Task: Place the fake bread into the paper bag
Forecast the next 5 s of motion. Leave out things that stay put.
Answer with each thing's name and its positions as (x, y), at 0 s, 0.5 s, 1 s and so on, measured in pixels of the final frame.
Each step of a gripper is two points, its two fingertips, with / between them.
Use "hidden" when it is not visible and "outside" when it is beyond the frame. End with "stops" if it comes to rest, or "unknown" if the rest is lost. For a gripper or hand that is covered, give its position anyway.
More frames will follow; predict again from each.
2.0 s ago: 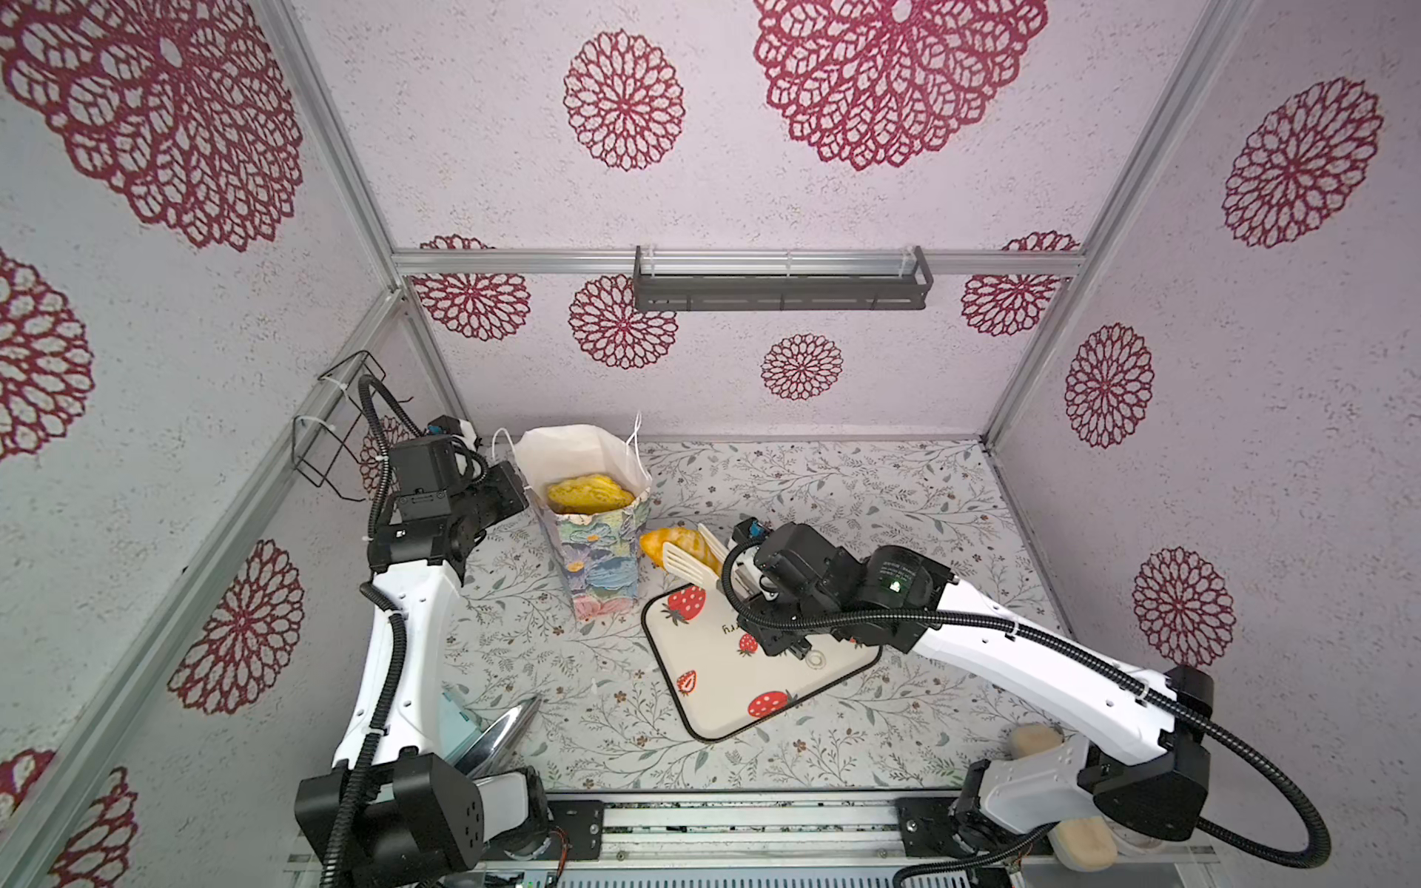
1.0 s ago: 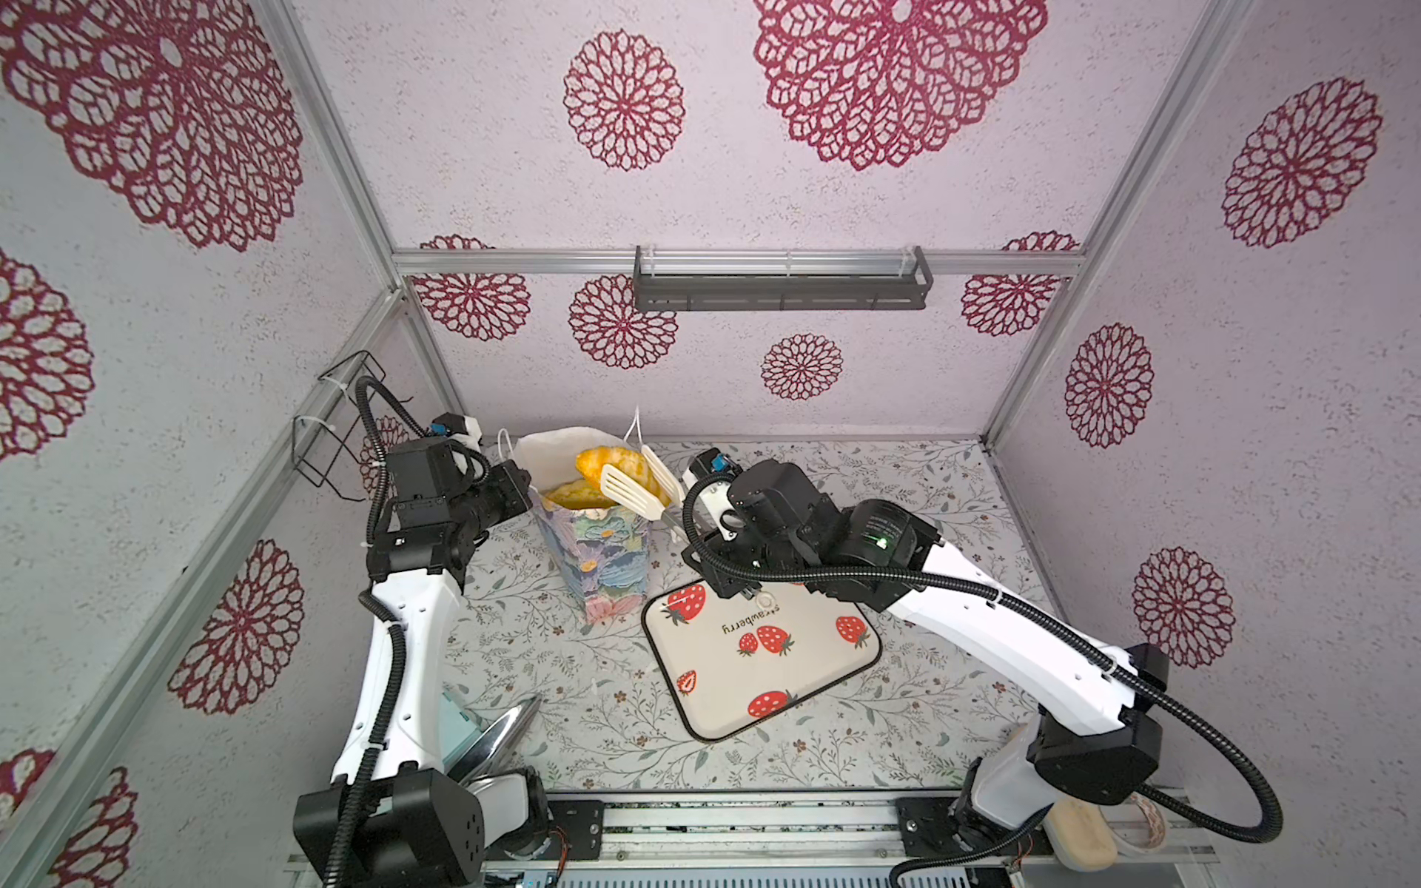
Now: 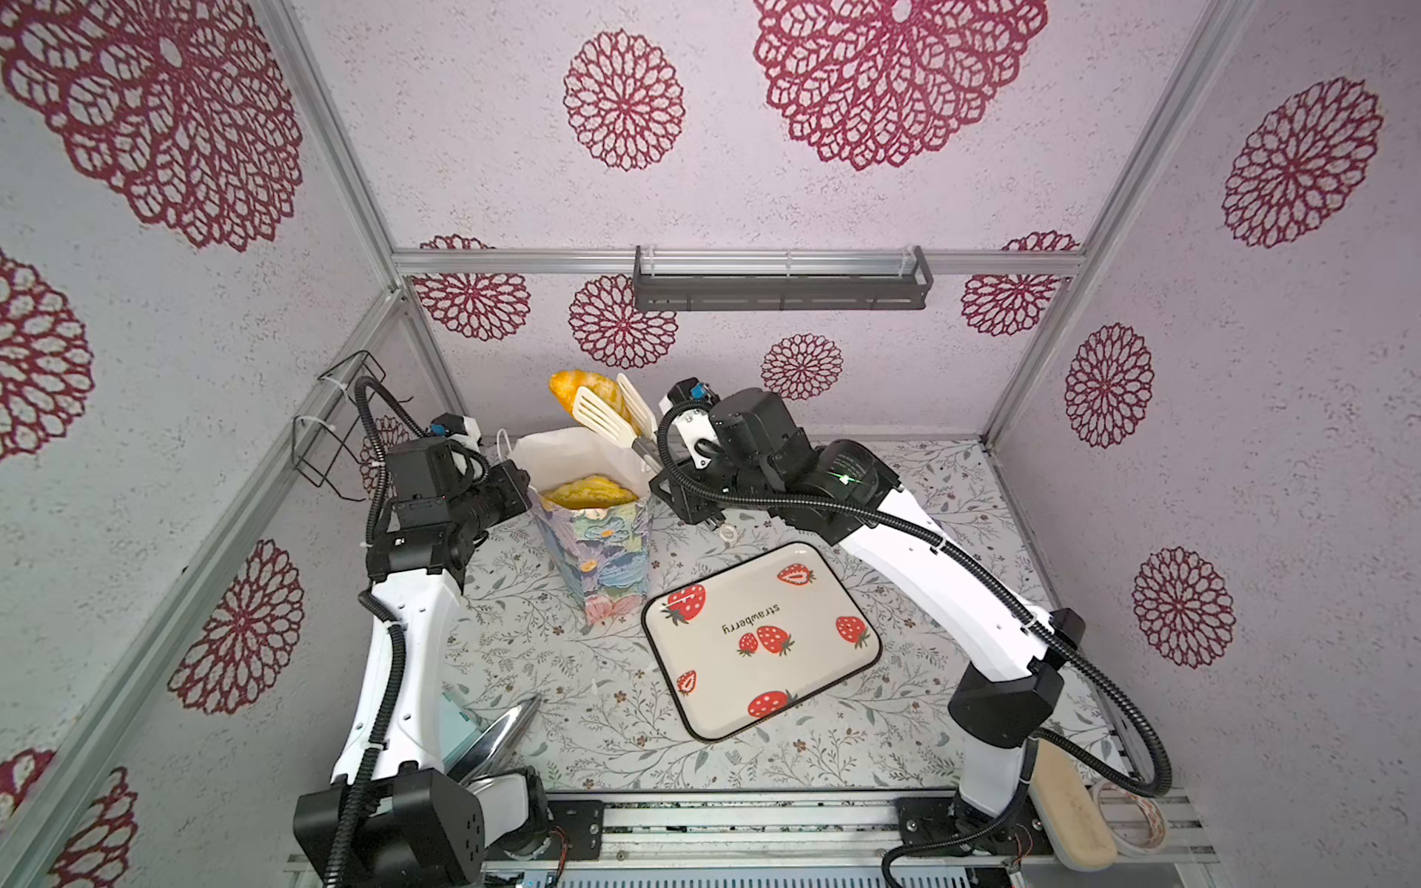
golden fake croissant: (591, 397) (591, 395) (586, 403) (582, 414) (579, 425) (579, 434) (577, 440) (574, 443) (573, 444) (579, 492) (584, 493)
white-tipped tongs: (642, 437) (642, 437) (636, 444) (631, 452) (626, 460) (626, 465) (624, 469) (620, 472) (619, 471) (619, 471) (628, 456)
robot's right gripper: (654, 485)/(674, 475) (650, 478)/(670, 470) (648, 477)/(667, 471) (643, 478)/(661, 472) (632, 496)/(651, 491) (630, 499)/(654, 493) (627, 506)/(652, 499) (623, 509)/(649, 501) (624, 510)/(650, 502) (623, 510)/(651, 501) (630, 495)/(657, 486)

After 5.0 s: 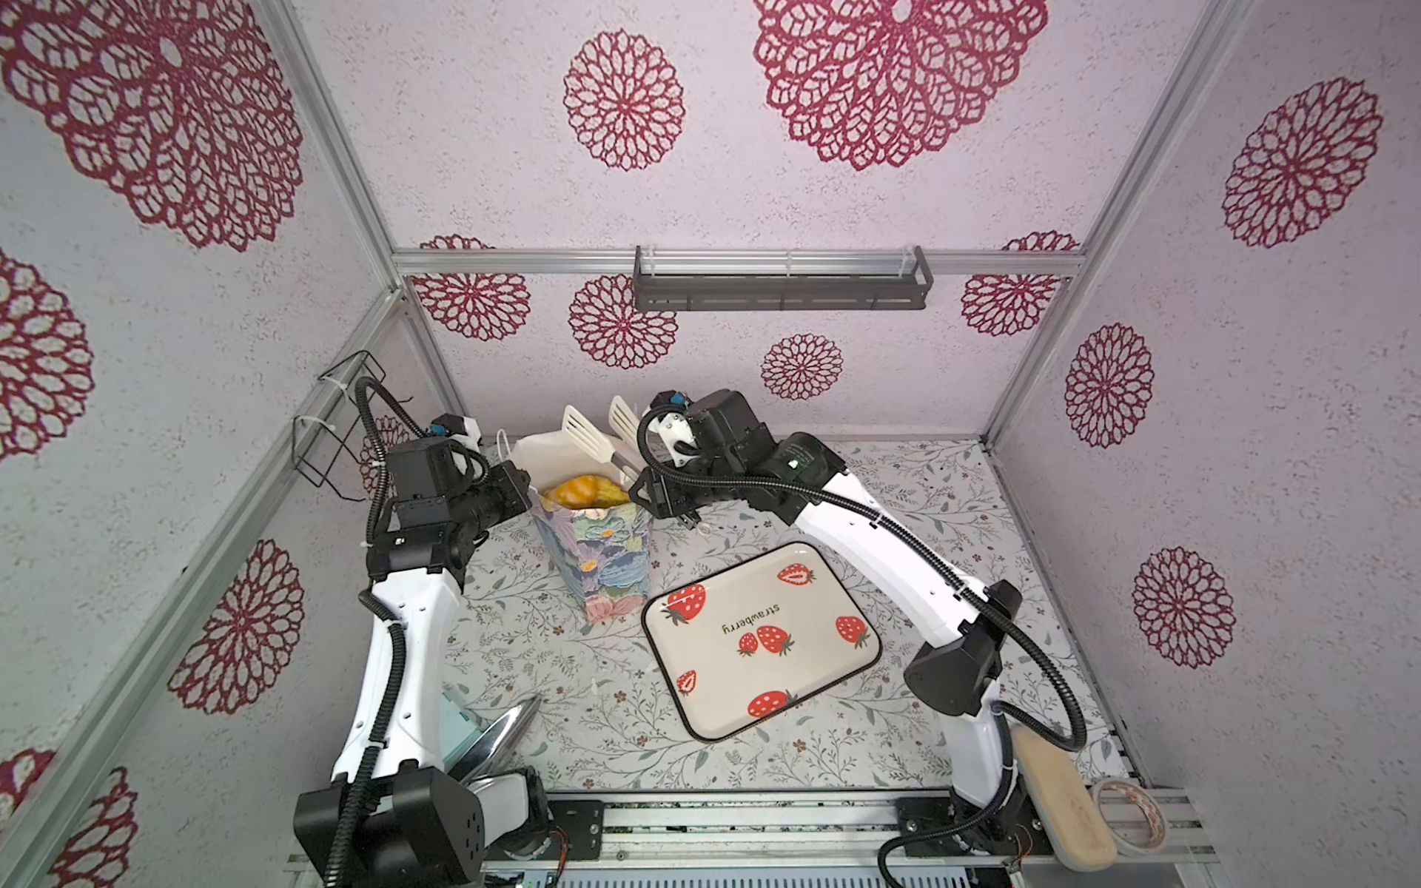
white-tipped tongs: (628, 455) (713, 449) (798, 443) (844, 453) (886, 457) (908, 482) (917, 497) (915, 519) (913, 542) (905, 550) (897, 555)
robot's left gripper: (524, 477)/(528, 475) (516, 477)/(518, 476) (512, 476)/(515, 475) (492, 486)/(533, 465) (478, 486)/(533, 460) (479, 525)/(535, 497) (498, 576)/(551, 546) (499, 598)/(552, 565) (504, 606)/(555, 573) stops
robot's right gripper: (632, 493)/(659, 485) (700, 470)/(728, 461) (790, 481)/(819, 477) (832, 491)/(860, 492) (869, 491)/(896, 496) (890, 514)/(916, 523) (899, 524)/(924, 535) (899, 542)/(925, 554) (896, 565)/(922, 575) (890, 570)/(917, 578) (880, 576)/(911, 582)

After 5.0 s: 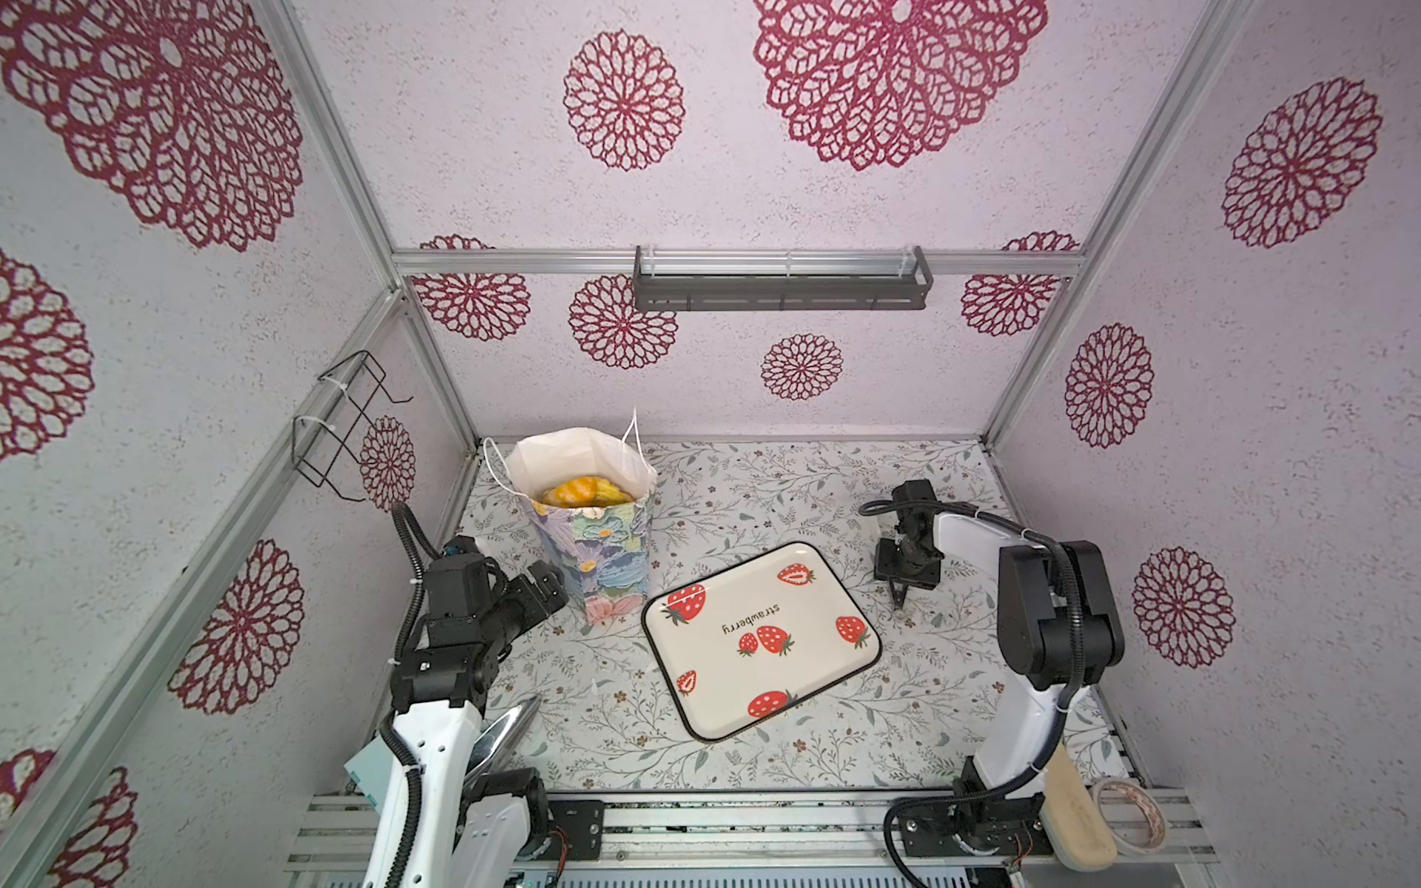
golden fake croissant: (582, 493) (582, 493) (582, 493) (582, 493) (582, 493) (582, 493) (580, 492) (576, 489) (575, 477) (576, 467) (575, 462)
floral paper bag: (591, 524) (591, 524) (591, 524) (591, 524) (591, 524) (591, 524) (586, 521) (578, 515) (573, 502) (573, 491) (571, 484)
yellow fake bread loaf: (586, 495) (586, 495) (586, 495) (586, 495) (586, 495) (586, 495) (585, 494) (583, 492) (582, 480) (582, 470) (579, 464)
robot's left gripper: (510, 606)/(560, 573) (511, 606)/(560, 573) (511, 607)/(561, 574) (505, 612)/(555, 576) (499, 610)/(552, 577) (526, 580)/(586, 566) (522, 561)/(585, 555) (502, 559)/(563, 550) (507, 560)/(564, 553) (497, 555)/(553, 547) (500, 552)/(554, 543)
robot's right gripper: (880, 576)/(911, 582) (875, 575)/(916, 583) (880, 556)/(925, 566) (907, 530)/(956, 543) (928, 546)/(981, 563) (933, 547)/(991, 567) (942, 556)/(1002, 574) (940, 561)/(999, 576) (943, 562)/(1000, 577) (936, 567)/(991, 580) (928, 560)/(982, 571)

